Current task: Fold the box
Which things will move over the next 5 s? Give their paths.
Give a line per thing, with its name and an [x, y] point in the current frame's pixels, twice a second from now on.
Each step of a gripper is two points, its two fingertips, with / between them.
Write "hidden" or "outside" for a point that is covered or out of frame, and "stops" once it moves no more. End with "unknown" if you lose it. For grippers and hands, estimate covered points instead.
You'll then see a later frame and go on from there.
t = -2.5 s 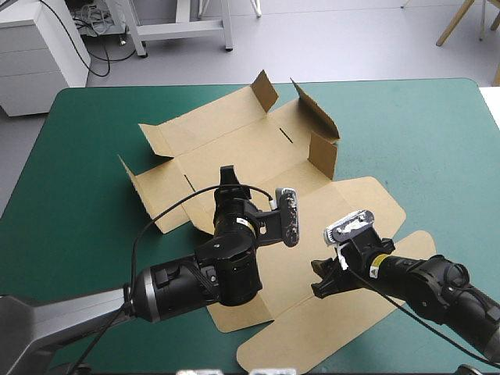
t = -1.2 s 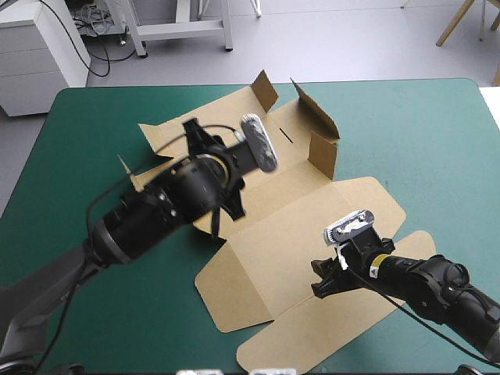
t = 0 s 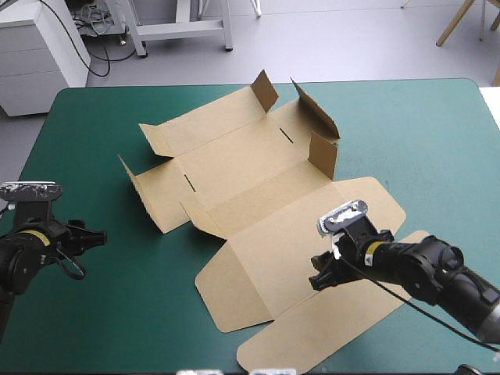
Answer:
brown cardboard box: [280, 219] [280, 219] [280, 219] [280, 219] [280, 219] [280, 219] [276, 219] [270, 219] [267, 219] [270, 221] [272, 223]
left gripper: [105, 235]/[105, 241] [107, 244]/[106, 250] [108, 253]/[107, 259] [109, 255]/[107, 261] [109, 255]/[107, 262] [109, 255]/[107, 262] [108, 255]/[107, 262] [108, 256]/[106, 262] [107, 257]/[105, 263] [105, 259]/[103, 265] [102, 261]/[100, 267]
right gripper: [312, 284]/[313, 262] [310, 205]/[319, 196] [308, 127]/[324, 131] [305, 126]/[323, 130] [301, 139]/[319, 143] [298, 147]/[315, 153] [297, 153]/[311, 157] [296, 156]/[306, 158] [293, 156]/[300, 157] [284, 152]/[293, 154] [276, 148]/[285, 152]

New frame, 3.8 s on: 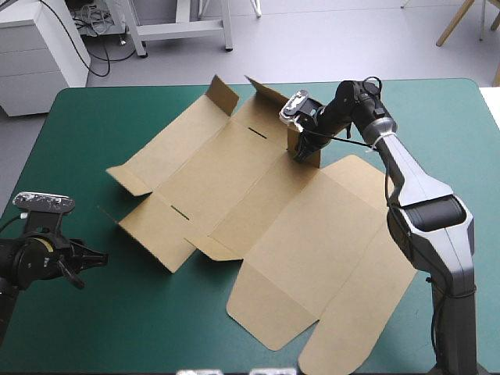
brown cardboard box: [266, 219] [269, 221] [271, 222] [273, 224] [273, 224] [273, 224] [273, 224] [273, 224] [275, 224] stops
left gripper: [108, 256]/[106, 262] [105, 258]/[104, 264] [103, 260]/[101, 266] [101, 262]/[98, 268] [112, 232]/[101, 227] [114, 224]/[99, 224] [115, 219]/[96, 229] [129, 221]/[109, 234] [155, 229]/[137, 234] [160, 229]/[149, 230] [156, 218]/[150, 220]
right gripper: [296, 158]/[303, 158] [287, 154]/[296, 155] [279, 150]/[288, 153] [270, 146]/[281, 150] [326, 104]/[342, 111] [344, 98]/[362, 105] [354, 99]/[373, 107] [359, 99]/[380, 108] [360, 99]/[381, 108] [362, 100]/[383, 108] [368, 100]/[391, 108]

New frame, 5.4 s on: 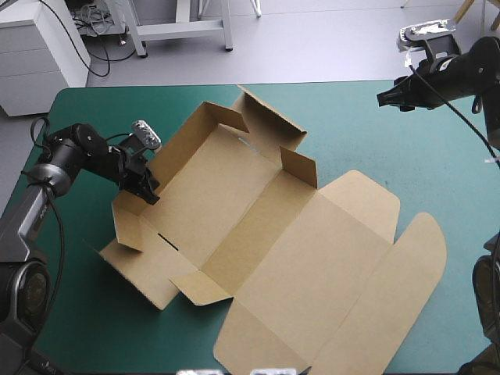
brown cardboard box: [275, 236] [264, 239] [265, 242] [282, 245] [297, 247] [300, 248] [303, 250] [303, 252] [302, 252] stops
left gripper: [157, 198]/[152, 198] [188, 182]/[182, 131] [212, 174]/[208, 94] [228, 181]/[229, 104] [241, 188]/[246, 114] [244, 194]/[247, 121] [246, 195]/[252, 121] stops
right gripper: [378, 100]/[403, 109] [399, 113]/[409, 125] [411, 118]/[413, 131] [410, 111]/[413, 124] [408, 102]/[410, 114] [392, 95]/[394, 107] [373, 106]/[379, 118] [375, 125]/[382, 137] [373, 144]/[380, 153] [367, 184]/[375, 177] [367, 201]/[366, 187]

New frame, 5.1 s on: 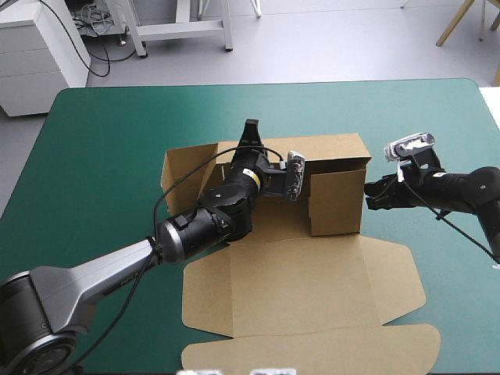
brown cardboard box: [298, 254] [296, 254] [294, 255] [293, 255] [292, 255] [294, 258] [295, 258] [295, 258] [300, 251] [305, 246] [307, 242]
left gripper: [247, 195]/[252, 121] [247, 195]/[252, 121] [247, 195]/[253, 121] [248, 195]/[254, 121] [250, 198]/[257, 122] [262, 220]/[264, 129] [283, 244]/[252, 136] [201, 145]/[116, 96] [137, 157]/[115, 148] [120, 168]/[120, 173] [123, 174]/[122, 180]
right gripper: [367, 203]/[365, 188] [358, 202]/[361, 198] [349, 201]/[357, 209] [342, 200]/[354, 212] [344, 201]/[356, 194] [343, 201]/[356, 187] [344, 198]/[357, 187] [343, 197]/[357, 187] [348, 185]/[365, 179] [351, 164]/[372, 164] [347, 141]/[368, 150]

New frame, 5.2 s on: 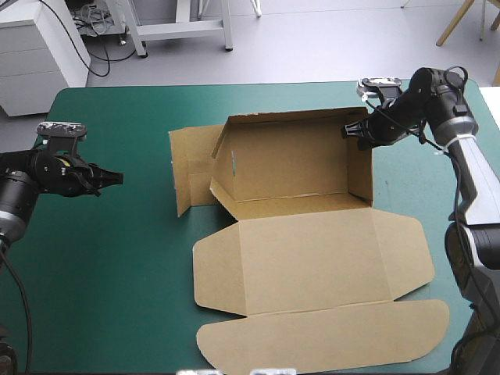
brown cardboard box: [307, 240] [304, 233] [303, 228] [303, 228] [303, 228] [303, 228] [302, 200] [306, 166] [302, 169] [302, 171] [305, 173]
left gripper: [123, 177]/[122, 182] [125, 178]/[124, 184] [125, 178]/[124, 184] [125, 178]/[125, 184] [127, 178]/[126, 184] [127, 179]/[127, 184] [128, 178]/[128, 183] [144, 170]/[144, 176] [177, 148]/[176, 153] [193, 126]/[193, 132] [211, 112]/[208, 119]
right gripper: [342, 132]/[362, 145] [324, 126]/[342, 135] [329, 101]/[348, 111] [323, 122]/[342, 130] [317, 137]/[335, 144] [317, 140]/[343, 145] [336, 109]/[357, 118] [370, 82]/[382, 88] [367, 91]/[380, 87] [362, 96]/[376, 93] [362, 95]/[374, 96]

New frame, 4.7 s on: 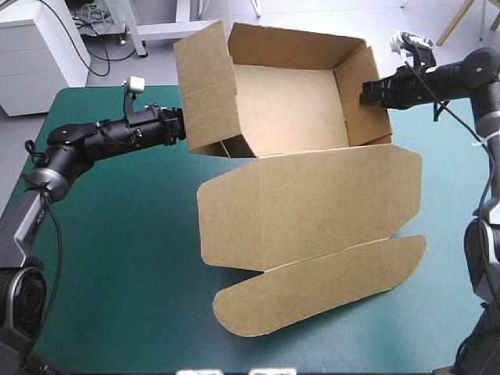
brown cardboard box: [302, 172] [307, 173] [311, 175] [291, 180] [278, 186] [273, 199] [269, 211] [265, 218] [262, 218] [260, 216] [259, 214]
left gripper: [199, 118]/[198, 125] [218, 108]/[214, 115] [237, 98]/[230, 105] [230, 92]/[214, 102] [215, 102]/[196, 110] [217, 118]/[199, 127] [221, 131]/[202, 142] [225, 137]/[204, 149] [227, 141]/[209, 151] [213, 132]/[201, 132] [186, 125]/[178, 111]
right gripper: [360, 98]/[374, 95] [363, 93]/[374, 97] [365, 89]/[374, 100] [341, 91]/[352, 102] [318, 95]/[335, 105] [308, 108]/[327, 120] [302, 122]/[323, 136] [297, 135]/[322, 147] [291, 137]/[316, 148] [291, 127]/[312, 138] [295, 114]/[310, 125]

